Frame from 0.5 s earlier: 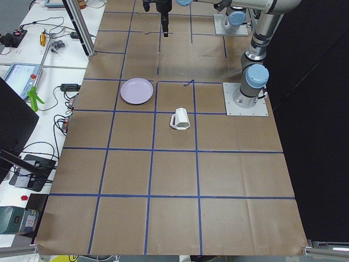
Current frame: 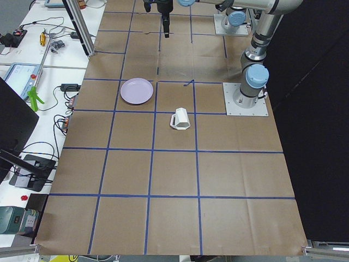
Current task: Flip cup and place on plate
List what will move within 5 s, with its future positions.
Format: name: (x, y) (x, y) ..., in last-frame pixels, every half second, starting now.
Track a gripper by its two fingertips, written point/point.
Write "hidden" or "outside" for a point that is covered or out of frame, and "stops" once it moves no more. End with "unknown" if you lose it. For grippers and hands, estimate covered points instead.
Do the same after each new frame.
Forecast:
black robot gripper: (167, 38)/(167, 31) (172, 60)/(172, 53) (178, 82)/(178, 75) (182, 101)/(182, 93) (183, 111)/(183, 103) (183, 121)/(184, 112) (184, 124)/(185, 115) (185, 124)/(185, 116) (184, 122)/(184, 117) (183, 120)/(183, 117) (180, 111)/(180, 109)

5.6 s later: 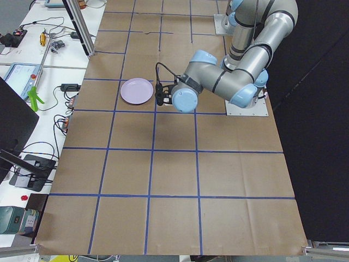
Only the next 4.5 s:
white faceted cup: hidden (159, 87) (148, 80) (131, 69) (128, 69) (133, 77) (139, 84) stops
black robot gripper: (177, 99)/(177, 97) (164, 84)/(165, 82) (150, 72)/(150, 70) (134, 61)/(135, 59) (130, 62)/(131, 60) (134, 70)/(136, 67) (138, 78)/(140, 75) (136, 69)/(141, 58) (146, 50)/(150, 41) (156, 34)/(158, 26)

